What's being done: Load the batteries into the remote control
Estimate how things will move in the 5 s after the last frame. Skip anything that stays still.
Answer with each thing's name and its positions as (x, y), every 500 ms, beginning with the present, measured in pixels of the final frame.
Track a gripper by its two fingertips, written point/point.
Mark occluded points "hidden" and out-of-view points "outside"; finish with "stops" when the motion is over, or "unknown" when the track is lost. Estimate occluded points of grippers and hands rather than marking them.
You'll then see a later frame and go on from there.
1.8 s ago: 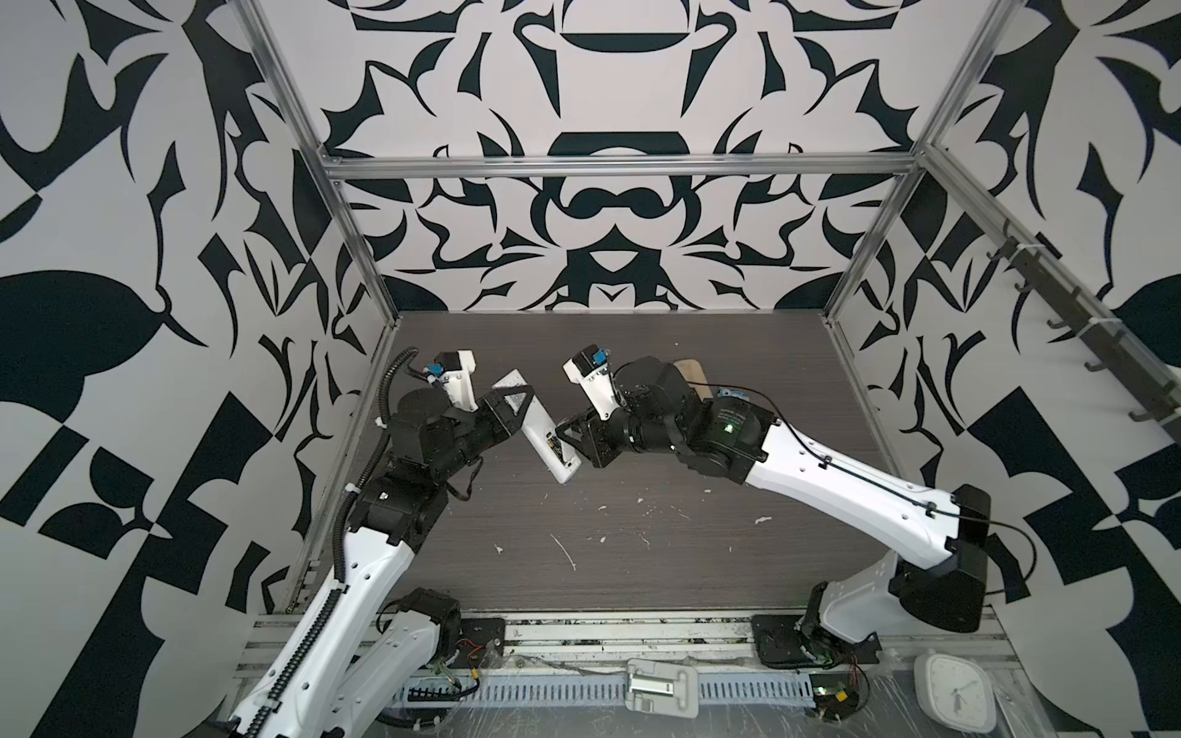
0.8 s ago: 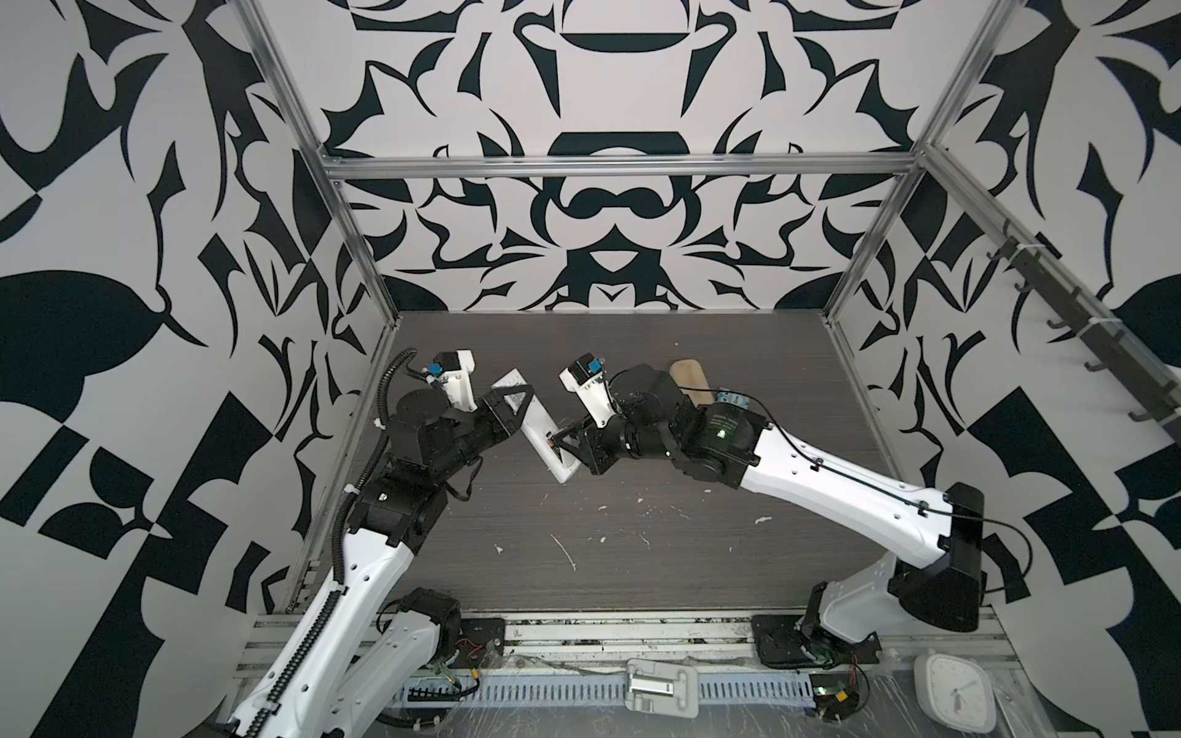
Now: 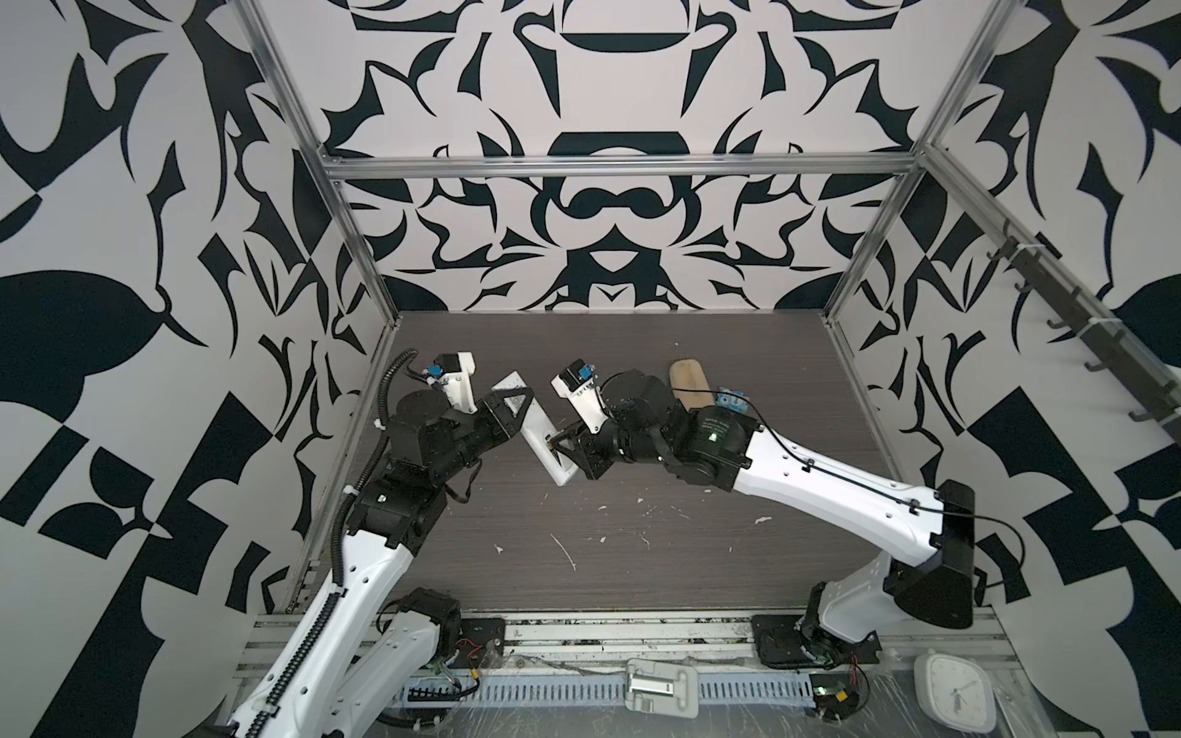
robot's left gripper: (526, 394)/(531, 391) (526, 395)/(532, 392) (527, 392)/(532, 389) (530, 395)/(536, 392) (538, 401)/(543, 398) (544, 404)/(549, 402) (544, 405)/(549, 403) (543, 406)/(547, 404) (526, 408)/(532, 404) (499, 409)/(506, 402) (499, 406)/(505, 397)
robot's right gripper: (552, 444)/(562, 436) (551, 446)/(561, 437) (547, 458)/(568, 440) (556, 458)/(584, 434) (565, 441)/(594, 416) (570, 450)/(598, 426) (568, 451)/(595, 427) (563, 454)/(589, 431) (566, 458)/(599, 430) (567, 451)/(602, 424) (545, 454)/(576, 424)

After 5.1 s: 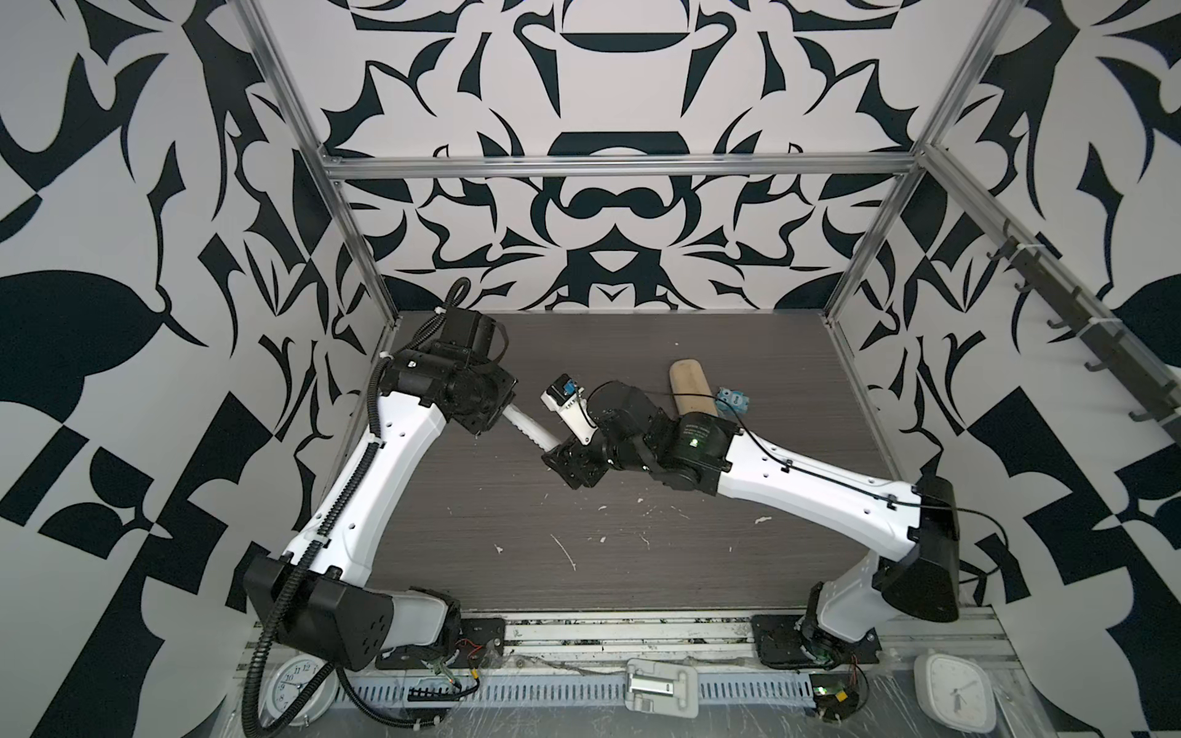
white remote control: (526, 426) (530, 424) (534, 430) (566, 410) (596, 386) (590, 380) (590, 381) (585, 388) (563, 404) (586, 436) (606, 463)
robot's left gripper: (501, 407)/(507, 398) (506, 407)/(512, 399) (506, 419)/(516, 404) (494, 405)/(524, 366) (520, 385)/(549, 343) (541, 378)/(567, 332) (567, 381)/(590, 348) (571, 381)/(586, 359) (546, 399)/(566, 383) (585, 436)/(609, 432) (591, 455)/(614, 452)
robot's right gripper: (544, 459)/(572, 430) (550, 455)/(562, 440) (554, 457)/(565, 443) (575, 437)/(584, 430) (603, 414)/(612, 413) (597, 405)/(606, 404) (595, 407)/(604, 406) (593, 408)/(601, 407) (605, 426)/(639, 420) (659, 421)/(701, 420) (671, 432)/(714, 432)

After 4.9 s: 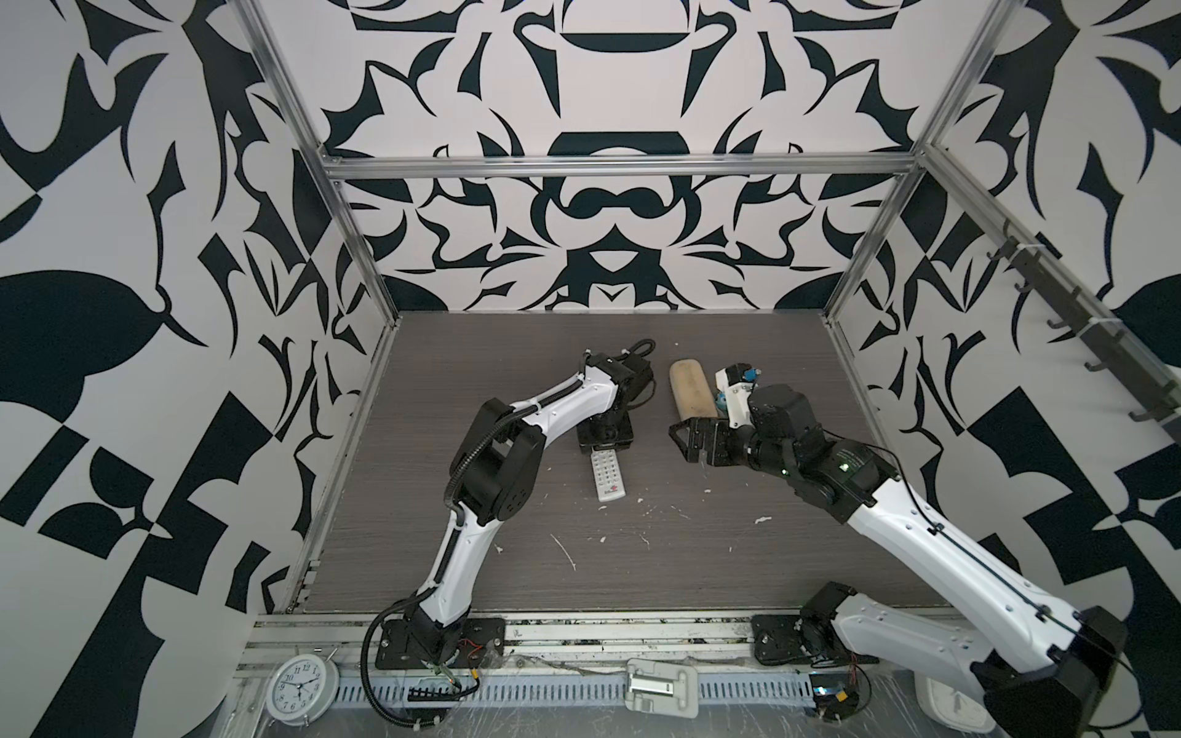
robot's left gripper: (590, 452)/(613, 450) (595, 462)/(617, 460) (595, 463)/(617, 461) (594, 463)/(619, 462) (596, 464)/(623, 462) (593, 464)/(626, 464) (576, 436)/(626, 435) (464, 448)/(519, 436) (422, 466)/(474, 447) (390, 469)/(440, 448) (397, 452)/(445, 433)
robot's right gripper: (671, 431)/(714, 430) (676, 433)/(718, 434) (684, 436)/(727, 438) (688, 431)/(733, 433) (694, 426)/(741, 428) (695, 426)/(743, 426) (709, 428)/(761, 428) (731, 414)/(787, 420) (738, 412)/(789, 420) (754, 412)/(804, 417) (755, 421)/(803, 424)

